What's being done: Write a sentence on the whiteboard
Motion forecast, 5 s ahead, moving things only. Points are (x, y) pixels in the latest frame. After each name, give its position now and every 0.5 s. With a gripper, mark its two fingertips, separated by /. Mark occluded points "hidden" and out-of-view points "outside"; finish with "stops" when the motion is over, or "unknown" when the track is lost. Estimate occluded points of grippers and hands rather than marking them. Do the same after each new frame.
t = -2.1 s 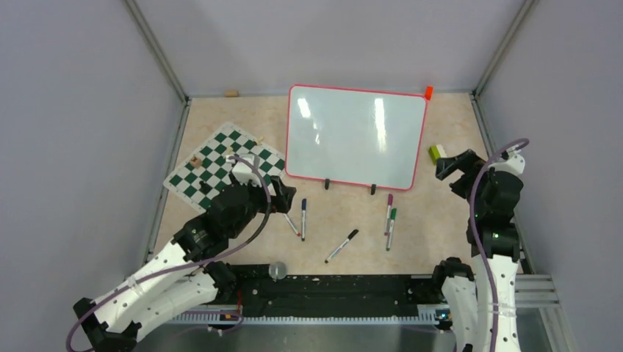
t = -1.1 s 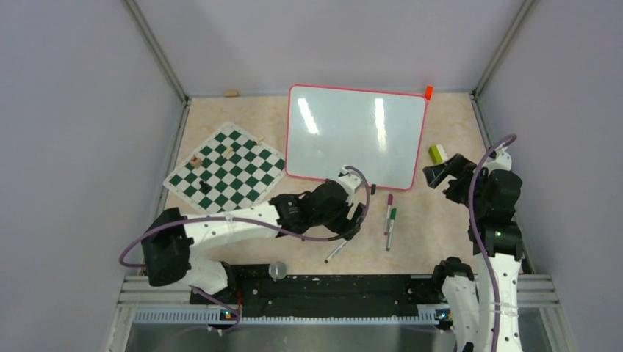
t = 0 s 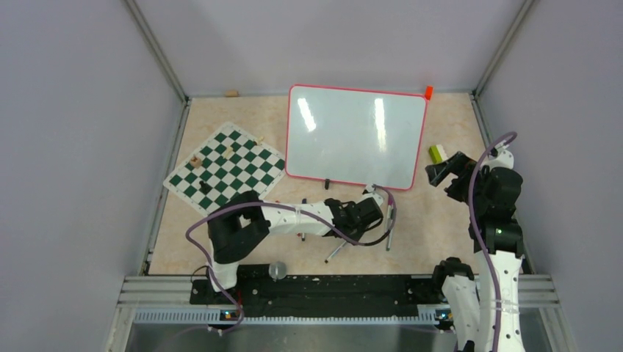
black marker with white barrel: (341, 246) (337, 244) (326, 192) (321, 177) (318, 167) (318, 164) (319, 161) (320, 159) (324, 163) (332, 172) (333, 179)
black marker cap: hidden hidden (325, 169) (314, 157) (307, 150) (306, 148) (306, 145) (309, 143) (310, 150) (314, 166) hidden
robot's left gripper: (348, 231)/(355, 236) (347, 231)/(347, 231) (327, 172)/(327, 172) (308, 144)/(308, 144) (307, 150)/(307, 150) (307, 146)/(307, 146) (308, 145)/(308, 145) (310, 143)/(310, 143) (312, 148)/(308, 141) (318, 162)/(319, 152) (320, 175)/(320, 172)
robot's right gripper: (428, 166)/(452, 179) (422, 167)/(444, 176) (393, 164)/(412, 164) (337, 178)/(349, 170) (320, 169)/(331, 164) (319, 162)/(324, 160) (318, 158)/(324, 157) (318, 156)/(322, 155) (324, 157)/(326, 157) (340, 165)/(341, 165) (332, 179)/(333, 178)

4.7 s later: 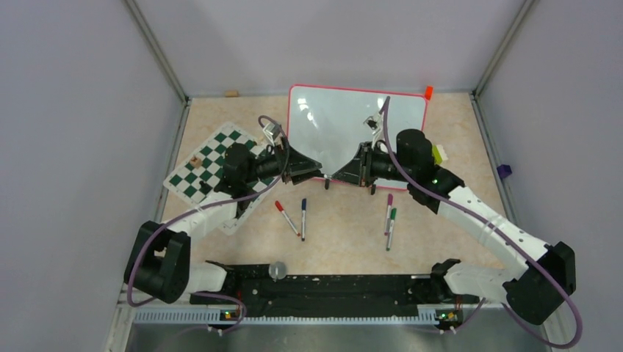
black marker with white barrel: (334, 177) (333, 180) (333, 180) (347, 175) (369, 174) (383, 176) (388, 176) (389, 175) (391, 167) (394, 162) (394, 162)
black marker cap: (315, 174) hidden hidden hidden hidden hidden hidden (311, 228) stops
robot's left gripper: (320, 171)/(321, 164) (320, 177)/(320, 175) (320, 177)/(319, 175) (318, 176)/(317, 175) (312, 169)/(313, 168) (316, 218)/(318, 218) (312, 221)/(320, 223) (299, 202)/(320, 205) (261, 164)/(266, 160) (275, 152)/(275, 152) (288, 151)/(288, 151)
robot's right gripper: (334, 175)/(335, 175) (332, 180)/(333, 179) (331, 177)/(331, 177) (341, 176)/(341, 175) (366, 172)/(367, 172) (378, 174)/(379, 174) (381, 174)/(382, 174) (382, 173)/(383, 173) (386, 163)/(387, 163) (392, 158)/(393, 158) (392, 156)/(394, 156)

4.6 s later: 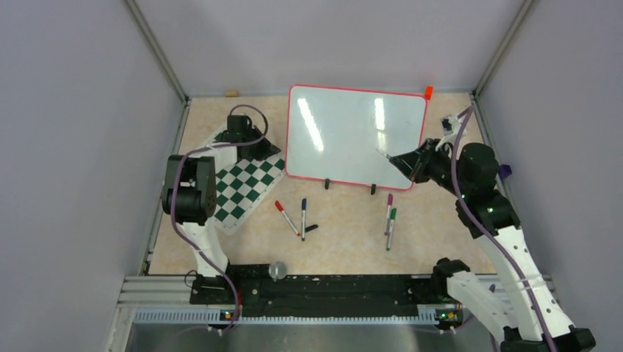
black marker with white barrel: (395, 161) (394, 162) (392, 162) (391, 163) (394, 167) (402, 170) (400, 172) (387, 172) (383, 172) (378, 171) (372, 169)
robot's left gripper: (279, 150)/(279, 150) (290, 153)/(290, 153) (293, 163)/(293, 163) (295, 171)/(295, 171) (279, 171)/(279, 171) (273, 175)/(275, 174) (268, 182)/(285, 181) (275, 184)/(290, 184) (274, 179)/(290, 181) (279, 173)/(292, 175) (284, 172)/(296, 178)
robot's right gripper: (393, 158)/(394, 157) (391, 158)/(393, 158) (390, 159)/(391, 159) (390, 160)/(391, 160) (391, 165)/(393, 165) (402, 165)/(403, 165) (398, 165)/(400, 165) (379, 163)/(381, 163) (379, 163)/(381, 163) (373, 176)/(375, 176) (358, 170)/(360, 170)

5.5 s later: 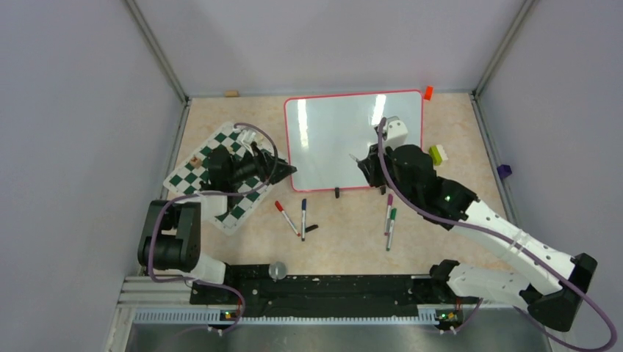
robot's left gripper: (285, 161)/(295, 167) (288, 154)/(293, 155) (299, 162)/(301, 163) (305, 171)/(307, 172) (304, 170)/(307, 171) (304, 169)/(306, 170) (305, 169)/(305, 170) (306, 171)/(306, 171) (306, 173)/(307, 174) (311, 181)/(312, 181) (311, 181)/(311, 182)
robot's right gripper: (361, 162)/(362, 161) (368, 155)/(370, 154) (366, 155)/(368, 154) (364, 154)/(366, 153) (366, 153)/(368, 153) (366, 154)/(368, 153) (367, 155)/(369, 154) (368, 155)/(369, 154) (369, 156)/(371, 155) stops

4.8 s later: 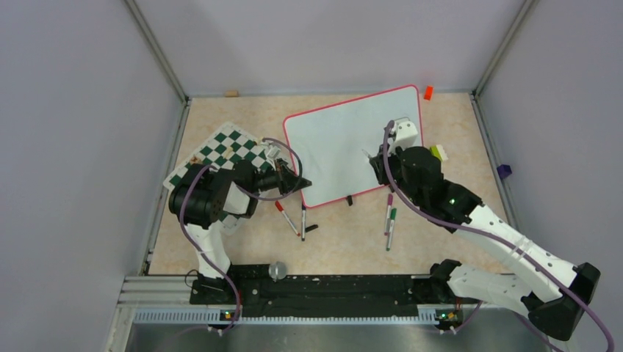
black marker with white barrel: (377, 164) (371, 166) (368, 166) (366, 166) (363, 164) (359, 161) (355, 159) (346, 148) (335, 135) (326, 124) (321, 121)
robot's right gripper: (373, 158)/(375, 157) (370, 155)/(372, 155) (361, 159)/(363, 158) (363, 159)/(365, 158) (357, 157)/(359, 156) (352, 152)/(354, 151) (350, 152)/(352, 151) (347, 147)/(349, 146) (330, 129)/(332, 128) (320, 125)/(322, 124) (315, 122)/(317, 121)

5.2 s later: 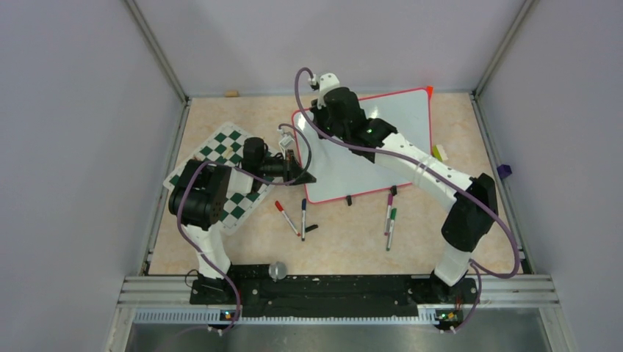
black marker with white barrel: (319, 121) (319, 123) (322, 133) (321, 129) (321, 128) (320, 128) (322, 127) (328, 122) (330, 116) (327, 117) (329, 123)
robot's right gripper: (315, 122)/(316, 122) (315, 125)/(317, 124) (318, 137)/(320, 136) (314, 129)/(316, 129) (316, 127)/(318, 126) (316, 130)/(317, 130) (321, 128)/(322, 127) (326, 123)/(328, 122) (326, 116)/(328, 115) (323, 117)/(325, 116) (325, 123)/(326, 123)

